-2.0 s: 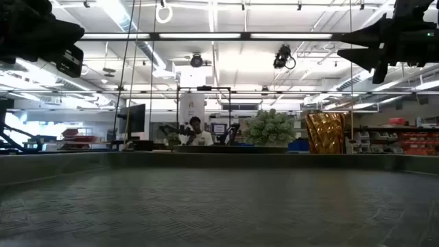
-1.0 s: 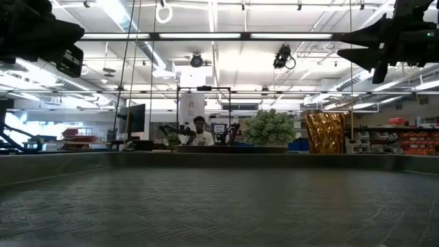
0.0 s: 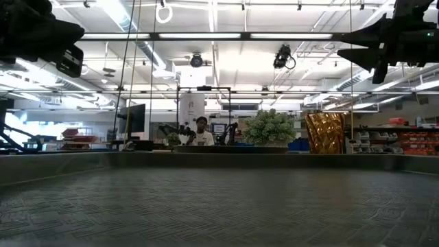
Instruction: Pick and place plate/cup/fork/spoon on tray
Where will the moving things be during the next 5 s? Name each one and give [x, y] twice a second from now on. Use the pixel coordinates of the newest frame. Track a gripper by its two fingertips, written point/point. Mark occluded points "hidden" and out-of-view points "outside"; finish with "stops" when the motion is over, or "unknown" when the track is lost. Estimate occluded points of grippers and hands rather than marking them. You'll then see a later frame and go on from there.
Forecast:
amber faceted cup: [326, 136] [326, 136] [326, 136] [326, 136] [326, 136] [326, 136] [326, 136] [326, 136] [326, 136] [328, 136] [336, 133]
robot's left gripper: [82, 33]/[78, 30] [82, 28]/[78, 25] [84, 21]/[80, 17] [97, 30]/[95, 26] [110, 37]/[108, 29] [110, 30]/[106, 23] [108, 24]/[105, 18] stops
robot's right gripper: [338, 40]/[337, 52] [338, 39]/[337, 52] [340, 34]/[338, 47] [338, 37]/[335, 51] [327, 57]/[330, 66] [319, 77]/[325, 82] [314, 91]/[318, 94] [316, 105]/[319, 106] [322, 115]/[323, 115] [332, 124]/[332, 123] [337, 123]/[337, 123]

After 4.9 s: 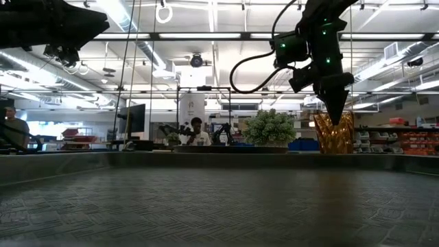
amber faceted cup: [335, 135] [340, 123] [350, 91] [383, 117] [380, 124] stops
robot's left gripper: [109, 25]/[106, 17] [109, 25]/[106, 17] [109, 26]/[106, 17] [109, 26]/[106, 17] [109, 27]/[107, 18] [112, 40]/[109, 31] [123, 56]/[122, 47] [131, 94]/[132, 87] [148, 95]/[149, 90] [163, 103]/[163, 101] [172, 120]/[169, 122]
robot's right gripper: [335, 123]/[334, 123] [340, 103]/[340, 103] [355, 65]/[354, 65] [386, 89]/[386, 89] [380, 104]/[377, 105] [371, 67]/[365, 73] [303, 38]/[301, 43] [303, 36]/[303, 41] [306, 33]/[305, 37] [309, 42]/[309, 46] [310, 40]/[310, 44]

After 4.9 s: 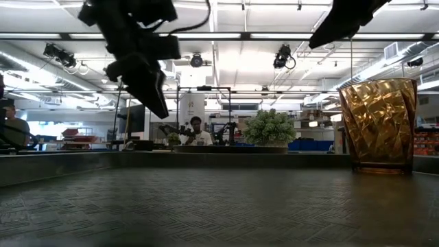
dark round plate: [230, 151] [230, 151] [230, 151] [226, 150] [224, 139] [224, 125] [230, 107] [268, 73] [309, 76] [340, 87] [350, 120]
robot's left gripper: [168, 117]/[166, 118] [185, 137]/[179, 142] [186, 145]/[178, 151] [181, 153]/[179, 154] [178, 147]/[178, 148] [148, 132]/[147, 132] [102, 130]/[99, 131] [123, 136]/[120, 137] [144, 155]/[141, 157] [153, 140]/[149, 141] [183, 157]/[181, 158]
robot's right gripper: [311, 42]/[310, 46] [307, 37]/[307, 41] [303, 30]/[303, 35] [302, 29]/[302, 34] [301, 29]/[301, 35] [298, 27]/[298, 32] [298, 26]/[298, 32] [296, 22]/[296, 28] [295, 18]/[295, 25] [295, 16]/[294, 23] [294, 14]/[293, 21]

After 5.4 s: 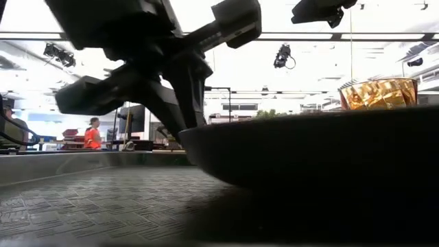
dark round plate: [353, 151] [367, 123] [365, 158] [373, 157] [381, 156] stops
robot's left gripper: [202, 151]/[198, 153] [211, 148]/[207, 150] [230, 138]/[205, 151] [251, 123]/[224, 141] [267, 110]/[244, 129] [242, 84]/[230, 94] [167, 131]/[166, 135] [156, 135]/[158, 140] [155, 131]/[157, 136] [154, 132]/[161, 136] [149, 139]/[158, 141]
robot's right gripper: [293, 13]/[293, 21] [293, 13]/[293, 21] [293, 13]/[293, 21] [293, 14]/[293, 21] [293, 14]/[293, 21] [293, 14]/[293, 21] [288, 12]/[289, 17] [288, 27]/[293, 25] [275, 34]/[278, 34] [274, 27]/[276, 27] [285, 33]/[286, 33]

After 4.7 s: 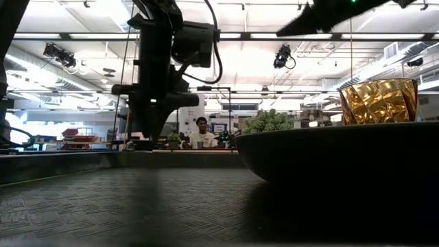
robot's left gripper: [147, 138]/[155, 140] [154, 139]/[163, 141] [152, 150]/[162, 151] [146, 150]/[156, 152] [144, 144]/[150, 144] [151, 155]/[158, 154] [142, 156]/[154, 156] [145, 164]/[156, 164] [146, 161]/[157, 162] [150, 168]/[152, 168] [165, 158]/[166, 158]
robot's right gripper: [277, 34]/[278, 34] [289, 34]/[290, 35] [294, 33]/[294, 34] [296, 35]/[295, 36] [298, 28]/[297, 29] [298, 27]/[297, 29] [298, 26]/[297, 27] stops

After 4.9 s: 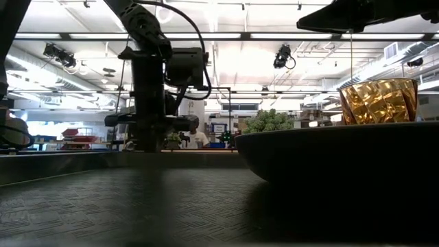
fork with orange handle: hidden [174, 146] [199, 119] [183, 116] [167, 113] [163, 135] [159, 153] [170, 162] [174, 180] [174, 185] [174, 185]
robot's left gripper: [157, 162]/[157, 162] [174, 147]/[175, 147] [202, 118]/[204, 118] [188, 99]/[190, 98] [179, 116]/[182, 115] [182, 125]/[185, 124] [172, 159]/[175, 159] [180, 160]/[184, 159] [173, 161]/[190, 158] [153, 153]/[180, 151] [133, 107]/[148, 111]
robot's right gripper: [298, 23]/[297, 25] [299, 24]/[297, 26] [299, 25]/[297, 26] [301, 22]/[299, 24] [302, 21]/[300, 23] [302, 22]/[300, 24] [302, 19]/[300, 21] [303, 17]/[301, 20] [306, 13]/[303, 16] stops

